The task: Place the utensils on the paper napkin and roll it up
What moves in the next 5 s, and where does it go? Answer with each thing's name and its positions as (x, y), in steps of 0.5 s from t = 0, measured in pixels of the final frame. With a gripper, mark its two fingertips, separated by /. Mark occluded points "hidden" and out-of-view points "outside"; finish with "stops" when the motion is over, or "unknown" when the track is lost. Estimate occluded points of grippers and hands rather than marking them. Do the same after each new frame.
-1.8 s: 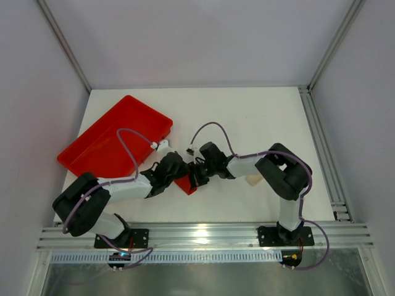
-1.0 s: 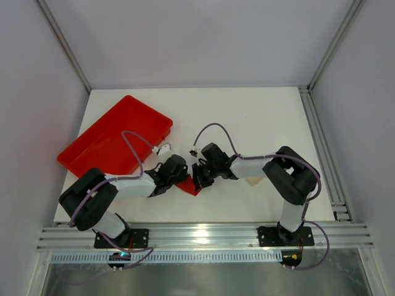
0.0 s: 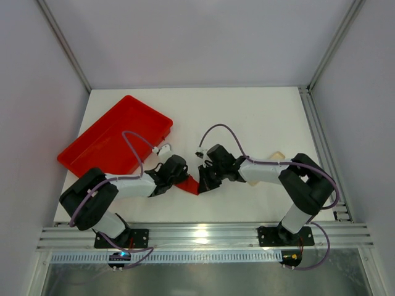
red paper napkin: (184, 180) (184, 180) (184, 180) (185, 178) (186, 176) (187, 176) (189, 176) stops
robot's left gripper: (186, 172)/(186, 172) (186, 173)/(186, 173) (187, 173)/(187, 173) (190, 165)/(190, 165) (193, 165)/(193, 165) (195, 165)/(195, 165) (196, 165)/(196, 165) stops

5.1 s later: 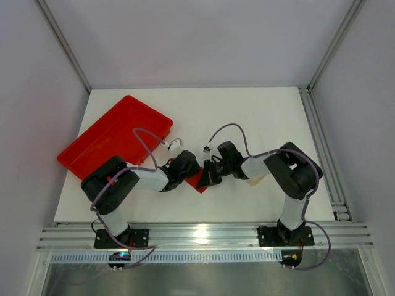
robot's left gripper: (198, 165)/(198, 165) (196, 166)/(198, 166) (189, 159)/(196, 157) (186, 175)/(186, 175) (190, 177)/(190, 177) (192, 176)/(192, 176) (186, 175)/(186, 175) (183, 172)/(183, 172) (177, 167)/(177, 167) (176, 161)/(176, 161) (180, 163)/(180, 163)

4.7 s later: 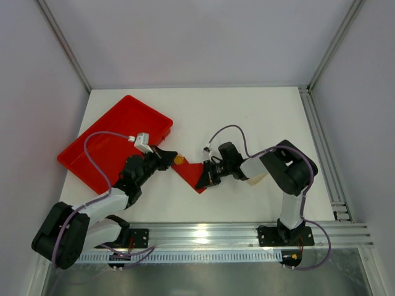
robot's left gripper: (176, 153)/(176, 153) (190, 172)/(190, 172) (195, 173)/(195, 173) (195, 172)/(195, 172) (197, 167)/(197, 167) (197, 170)/(197, 170) stops
robot's right gripper: (196, 188)/(196, 188) (196, 188)/(196, 188) (196, 188)/(196, 188) (196, 188)/(196, 188) (196, 188)/(196, 188) (197, 188)/(197, 188) (203, 182)/(206, 182) (207, 184)/(216, 184) (203, 184)/(209, 185) (202, 185)/(206, 186) (203, 186)/(205, 186)

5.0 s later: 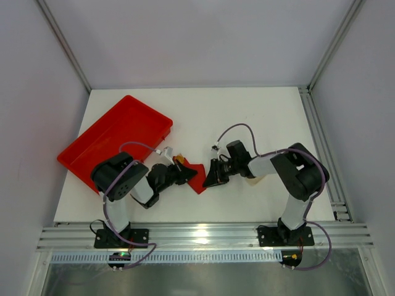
robot's left gripper: (197, 171)/(197, 171) (197, 170)/(197, 170) (192, 164)/(196, 164) (175, 178)/(183, 175) (177, 189)/(187, 184) (185, 183)/(192, 176) (189, 180)/(193, 171) (189, 179)/(193, 171) (191, 176)/(195, 169) (191, 176)/(194, 171) (192, 177)/(193, 176)

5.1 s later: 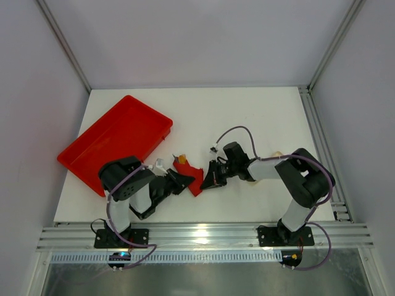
red paper napkin: (190, 176) (191, 177) (193, 175) (194, 169) (195, 169) (194, 169) (193, 167) (192, 167) (188, 167) (185, 167) (184, 167)
orange plastic spoon: (189, 174) (190, 174) (193, 173) (195, 167) (196, 168) (195, 167) (194, 166) (193, 165) (189, 165) (186, 165) (184, 165)
orange plastic fork: (190, 173) (192, 174) (194, 172) (196, 166) (197, 167) (197, 166) (196, 165) (195, 165) (191, 165) (188, 165) (186, 165)
blue-grey plastic knife: (185, 174) (187, 174) (189, 172) (190, 166) (191, 167) (190, 166) (189, 165) (187, 165) (184, 165) (180, 165) (178, 165)
robot's right gripper: (201, 188)/(201, 188) (203, 186)/(207, 186) (197, 185)/(202, 183) (195, 185)/(202, 182) (197, 175)/(204, 171) (195, 174)/(202, 171) (191, 172)/(198, 169) (191, 174)/(201, 169) (206, 163)/(213, 160) (202, 170)/(205, 165) (198, 167)/(200, 164)

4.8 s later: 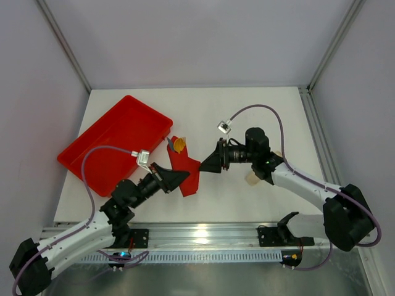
red paper napkin: (184, 167) (183, 167) (181, 168) (180, 168) (178, 168) (177, 168) stops
orange plastic spoon: (185, 165) (183, 166) (181, 166) (180, 166) (179, 166) (178, 166) (177, 165) stops
orange plastic fork: (186, 165) (185, 165) (183, 165) (182, 166) (181, 166) (180, 165) (179, 165) stops
blue-grey plastic knife: (178, 165) (177, 165) (175, 165) (173, 166) (173, 166) (172, 165) (171, 165) (170, 165) stops
robot's left gripper: (188, 172)/(188, 172) (187, 172)/(188, 173) (186, 172)/(187, 173) (184, 173)/(185, 173) (185, 173)/(185, 174) (182, 172)/(182, 172) (182, 172)/(182, 172) (182, 172)/(182, 172) (180, 171)/(181, 172) stops
robot's right gripper: (199, 168)/(201, 164) (196, 165)/(197, 162) (195, 164)/(195, 163) (194, 163)/(194, 163) (184, 168)/(184, 168) (191, 176)/(192, 172) (195, 185)/(195, 181) (190, 185)/(190, 182) (186, 182)/(186, 182) (187, 183)/(187, 181) (189, 169)/(193, 161)

